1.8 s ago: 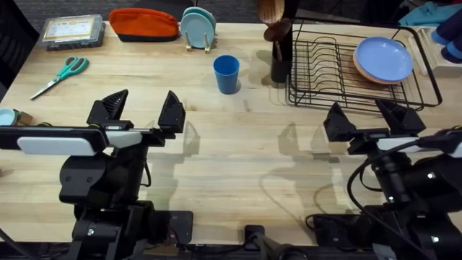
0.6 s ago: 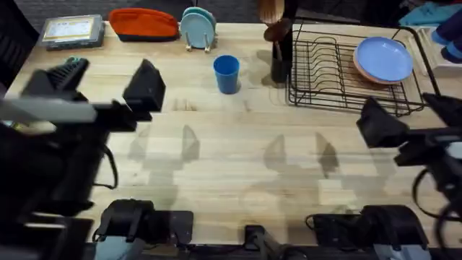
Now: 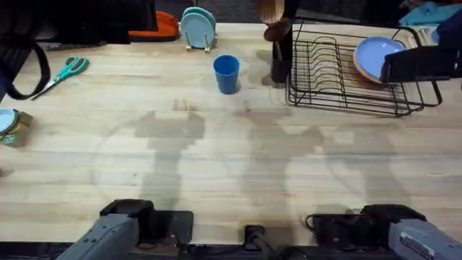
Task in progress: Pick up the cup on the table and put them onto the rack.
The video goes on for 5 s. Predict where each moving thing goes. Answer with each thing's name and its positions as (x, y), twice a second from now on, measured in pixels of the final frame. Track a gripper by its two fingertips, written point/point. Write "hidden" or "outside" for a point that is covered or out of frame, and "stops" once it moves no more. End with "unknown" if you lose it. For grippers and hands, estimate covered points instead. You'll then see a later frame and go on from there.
blue plastic cup: (227, 74) (227, 74) (227, 74) (227, 74) (227, 74) (227, 74) (225, 74) (223, 73) (220, 67) (226, 48) (280, 62)
robot's left gripper: (81, 18)/(140, 18) (142, 14)/(186, 8) (180, 40)/(217, 33) (186, 52)/(220, 46) (185, 61)/(217, 57) (188, 68)/(219, 64) (197, 72)/(223, 71) (209, 71)/(212, 71) (209, 58)/(209, 57) (208, 42)/(208, 42) (271, 48)/(271, 48)

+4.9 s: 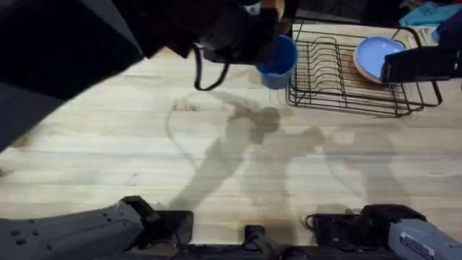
blue plastic cup: (276, 61) (294, 63) (312, 64) (328, 65) (333, 62) (328, 66) (316, 64) (318, 68) (313, 81) stops
robot's left gripper: (260, 53)/(260, 53) (309, 49)/(309, 49) (318, 51)/(318, 51) (318, 47)/(318, 47) (322, 51)/(323, 51) (319, 53)/(319, 53) (308, 53)/(308, 53) (310, 56)/(310, 56) (305, 69)/(305, 69) (302, 68)/(312, 72) (303, 68)/(313, 72)
robot's right gripper: (387, 69)/(443, 69) (387, 70)/(443, 68) (388, 70)/(444, 68) (388, 70)/(444, 68) (388, 70)/(444, 68) (388, 70)/(444, 68) (386, 92)/(442, 90) (398, 99)/(457, 97) stops

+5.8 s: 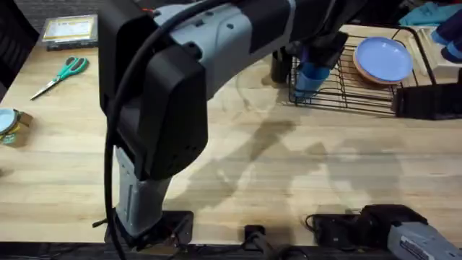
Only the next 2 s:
robot's left gripper: (307, 57)/(318, 61) (308, 55)/(320, 59) (298, 33)/(318, 39) (211, 4)/(261, 9) (171, 22)/(220, 23)
robot's right gripper: (398, 98)/(458, 95) (398, 98)/(458, 95) (398, 98)/(458, 95) (398, 98)/(458, 95) (400, 83)/(461, 81)

